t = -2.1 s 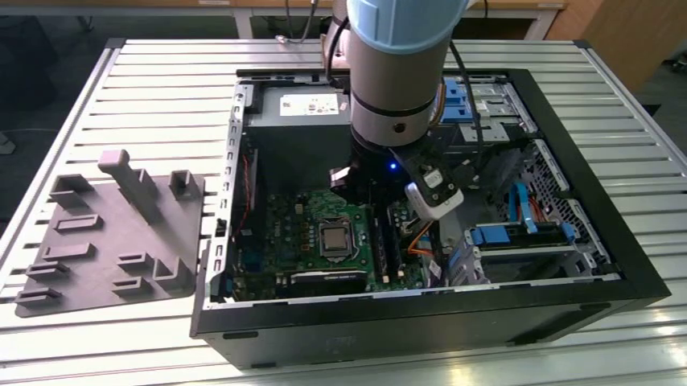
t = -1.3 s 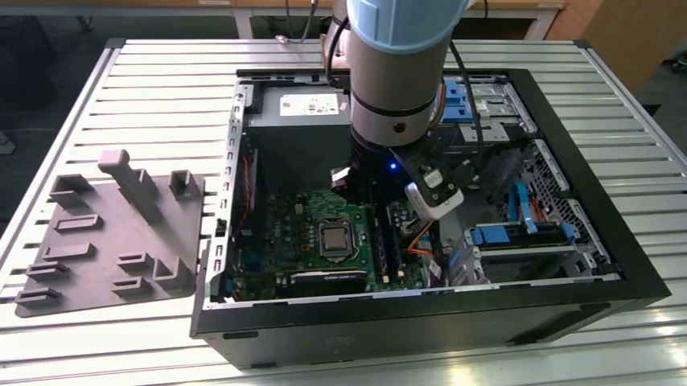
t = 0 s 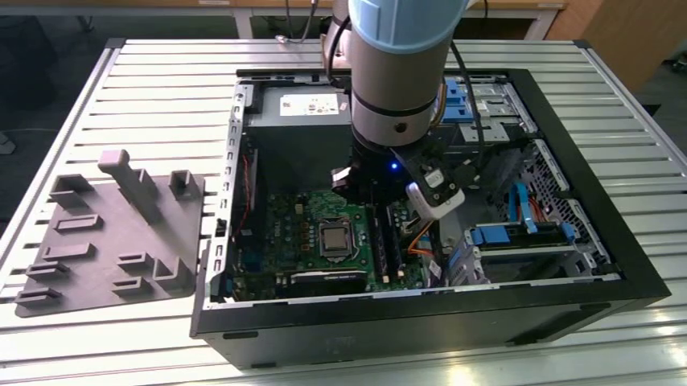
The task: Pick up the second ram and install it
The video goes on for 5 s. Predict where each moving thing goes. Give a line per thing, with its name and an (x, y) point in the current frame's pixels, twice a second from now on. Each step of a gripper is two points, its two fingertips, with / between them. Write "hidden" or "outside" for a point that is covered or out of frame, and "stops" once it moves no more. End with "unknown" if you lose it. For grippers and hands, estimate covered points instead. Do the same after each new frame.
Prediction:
gripper: (381, 214)/(380, 215) (381, 214)/(380, 214) (380, 213)/(380, 213) (380, 211)/(380, 211) (380, 210)/(379, 210) (379, 208)/(379, 208) (379, 205)/(379, 205) (379, 203)/(378, 203) (378, 201)/(378, 201) stops

